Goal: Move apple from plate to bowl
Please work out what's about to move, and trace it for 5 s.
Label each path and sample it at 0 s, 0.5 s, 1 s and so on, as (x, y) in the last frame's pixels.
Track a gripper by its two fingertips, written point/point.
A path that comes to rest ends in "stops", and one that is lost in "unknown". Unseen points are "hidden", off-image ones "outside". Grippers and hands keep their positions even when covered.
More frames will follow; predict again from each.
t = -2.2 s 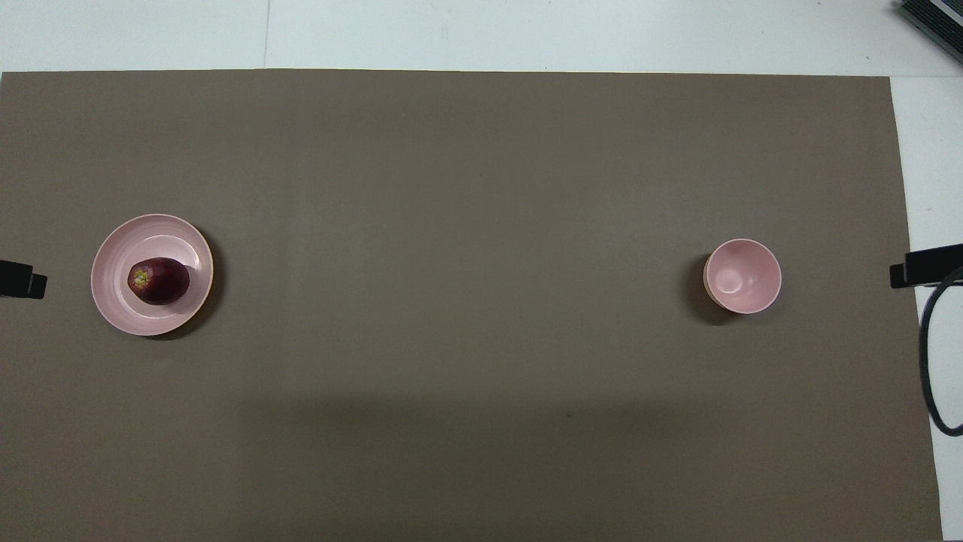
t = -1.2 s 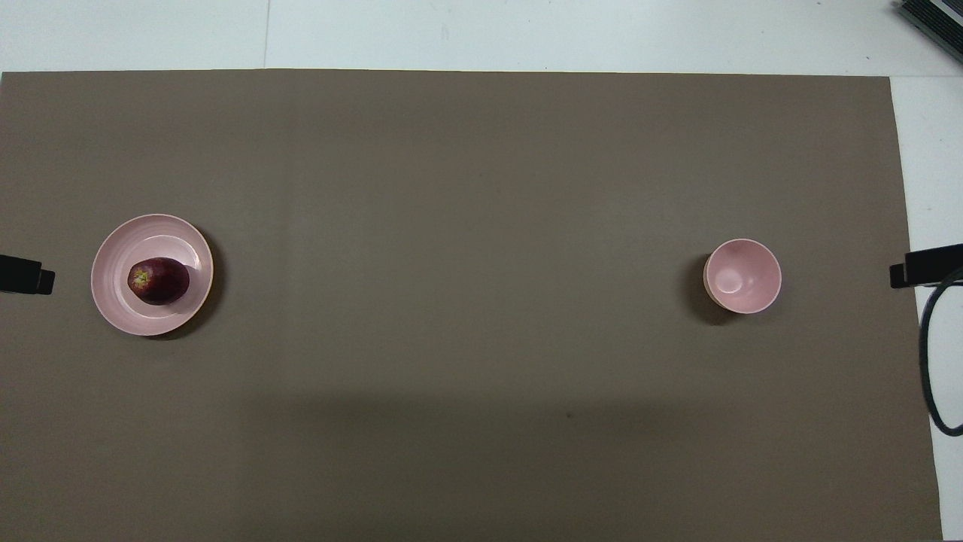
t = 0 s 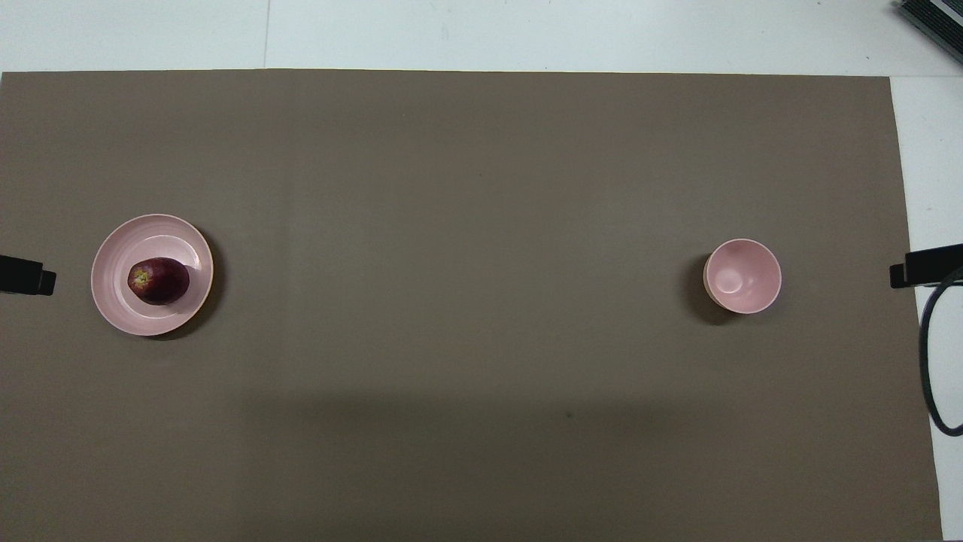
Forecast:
dark red apple: (158, 280) (158, 280) (158, 280) (158, 280) (158, 280) (160, 280) (162, 275) (177, 278) (235, 283) (309, 278) (369, 252)
robot's left gripper: (38, 282)/outside (53, 291)/outside (108, 281)/(30, 279) (135, 283)/(68, 275) (166, 282)/(107, 276) (173, 283)/(122, 277) (172, 281)/(131, 277) (164, 273)/(120, 267) (244, 280)/(207, 283) (320, 271)/(290, 285) (363, 238)/(341, 260)
robot's right gripper: outside/(897, 276) outside/(897, 276) outside/(897, 276) outside/(898, 276) outside/(898, 276) outside/(898, 276) outside/(898, 276) outside/(901, 276) (908, 285)/(831, 265) (749, 275)/(688, 238) (649, 258)/(614, 191)

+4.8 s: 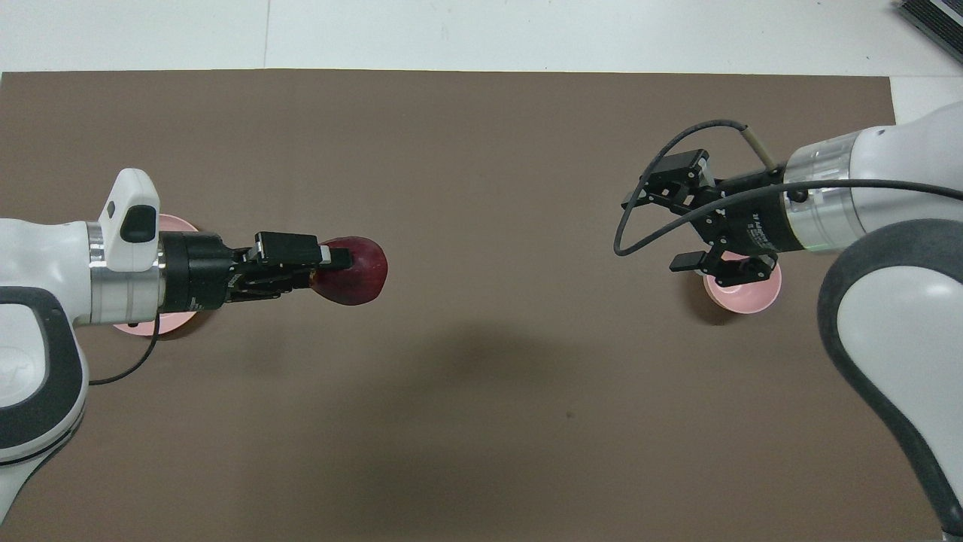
dark red apple: (348, 269) (386, 243) (412, 232) (422, 228) (422, 229) (421, 229) (421, 230) (422, 230) (425, 229) (443, 222) (539, 208)
robot's left gripper: (345, 255)/(322, 274) (399, 219)/(375, 242) (420, 213)/(394, 237) (421, 214)/(395, 237) (422, 215)/(397, 239) (420, 214)/(395, 239) (421, 215)/(396, 240) (420, 215)/(396, 240) (420, 216)/(393, 243) (422, 231)/(376, 260) (346, 291)/(285, 302)
robot's right gripper: (670, 260)/(626, 203) (582, 245)/(563, 165) (518, 251)/(507, 170) (471, 274)/(455, 196) (452, 259)/(438, 181) (439, 260)/(424, 184) (429, 267)/(411, 192) (424, 262)/(410, 198) (424, 263)/(409, 199) (438, 254)/(422, 192) (539, 230)/(518, 171)

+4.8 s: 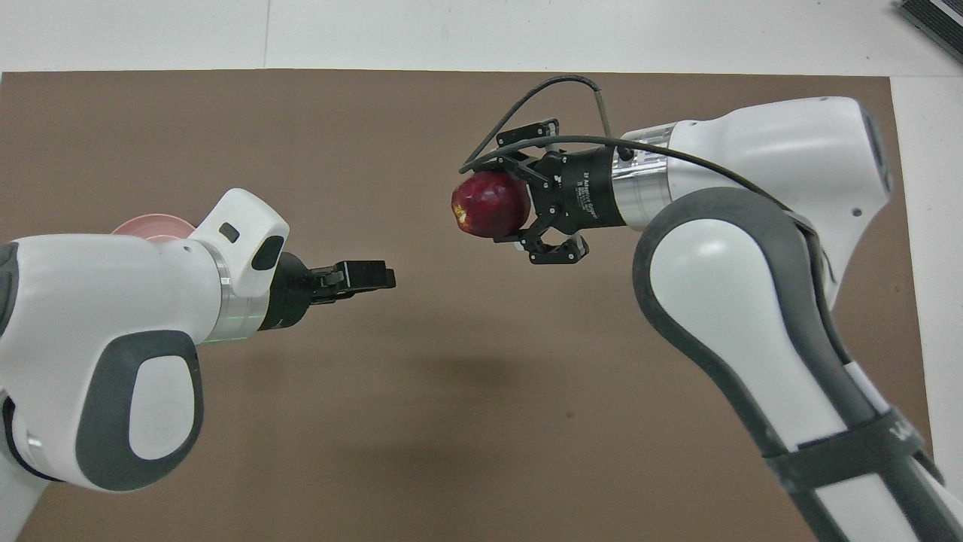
dark red apple: (491, 203) (619, 218) (732, 251) (750, 268) (748, 269) (741, 272) stops
robot's left gripper: (391, 275)/(335, 291) (275, 288)/(210, 292) (184, 255)/(111, 252) (75, 259)/outside (61, 267)/outside (51, 266)/outside stops
robot's right gripper: (493, 234)/(475, 171) (627, 233)/(594, 188) (749, 252)/(704, 234) (766, 267)/(722, 257) (763, 267)/(719, 258) (757, 269)/(714, 259) (755, 271)/(712, 262) (758, 277)/(708, 266) (785, 247)/(730, 236) (844, 245)/(775, 235) (940, 266)/(852, 252)

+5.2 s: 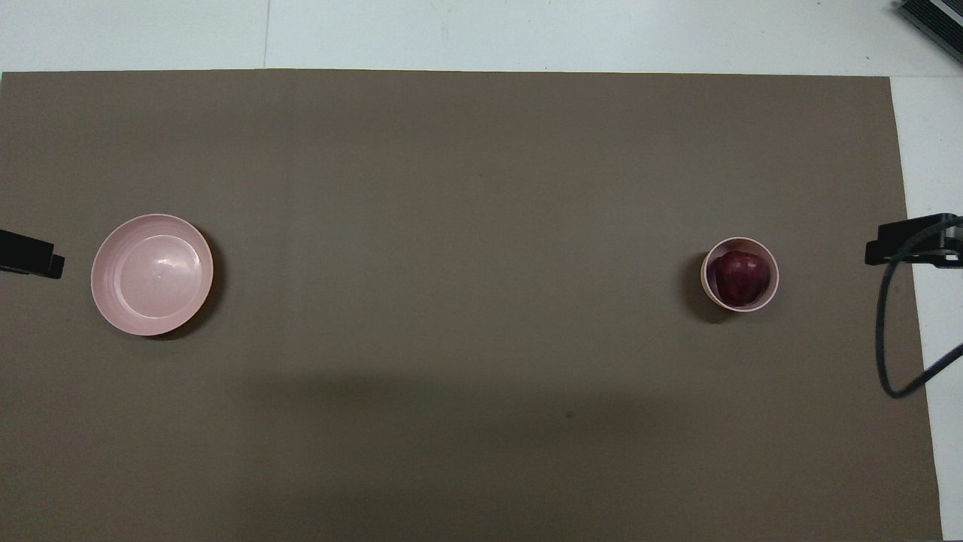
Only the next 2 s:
robot's right gripper: outside/(872, 253) outside/(886, 266) outside/(885, 269) stops

